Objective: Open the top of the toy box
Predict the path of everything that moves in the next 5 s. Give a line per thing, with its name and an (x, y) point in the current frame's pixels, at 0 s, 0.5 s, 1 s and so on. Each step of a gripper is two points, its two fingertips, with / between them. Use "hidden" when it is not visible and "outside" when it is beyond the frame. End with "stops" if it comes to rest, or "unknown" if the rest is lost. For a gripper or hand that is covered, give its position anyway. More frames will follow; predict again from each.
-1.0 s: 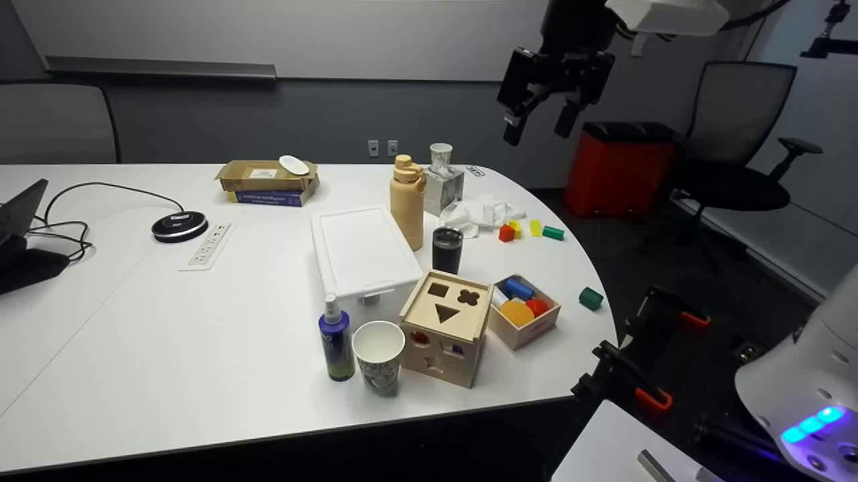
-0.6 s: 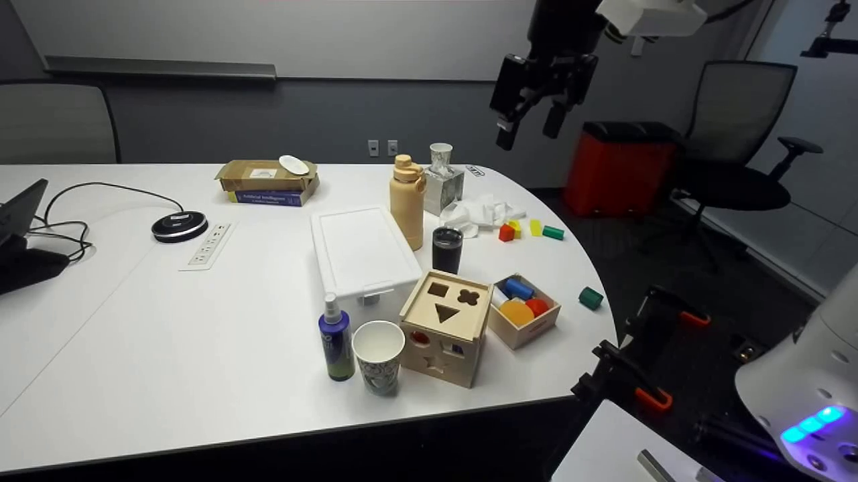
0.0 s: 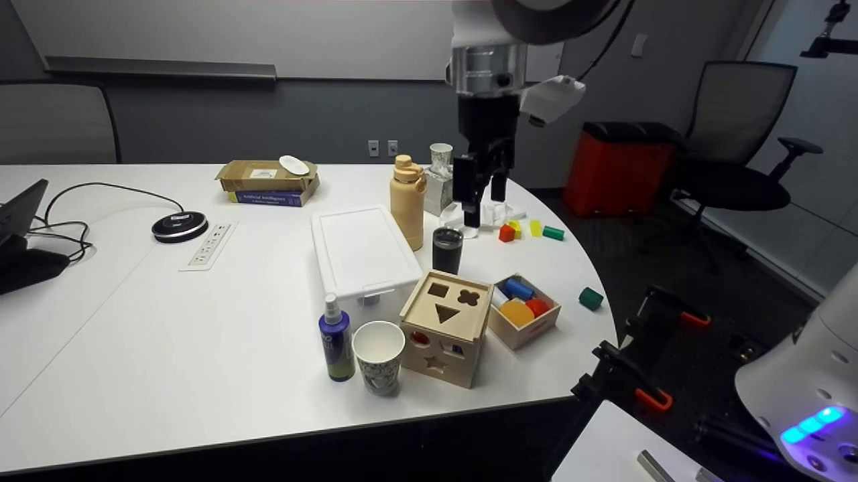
wooden toy box lid with shape cutouts: (448, 307) (448, 307) (448, 307) (448, 307) (448, 307) (448, 307) (448, 308) (447, 309) (445, 313) (442, 317) (438, 323)
gripper: (495, 201)/(472, 224) (477, 245)/(465, 276) (462, 276)/(452, 310) (462, 302)/(457, 338) (453, 314)/(449, 350) (449, 319)/(446, 355) (445, 320)/(442, 356) (442, 323)/(440, 359) (439, 326)/(436, 363) (435, 330)/(435, 367) (431, 337)/(432, 376)

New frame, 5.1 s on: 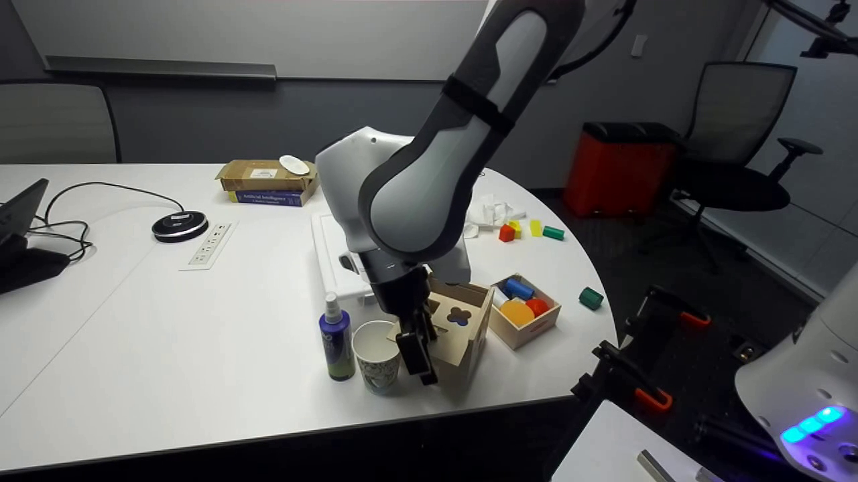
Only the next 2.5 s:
wooden toy box lid with shape cutouts: (437, 325) (431, 335) stops
gripper: (430, 340)/(430, 379) (423, 351)/(427, 391) (418, 360)/(424, 400) (411, 356)/(415, 396) (403, 317)/(405, 354) (407, 270)/(405, 305)

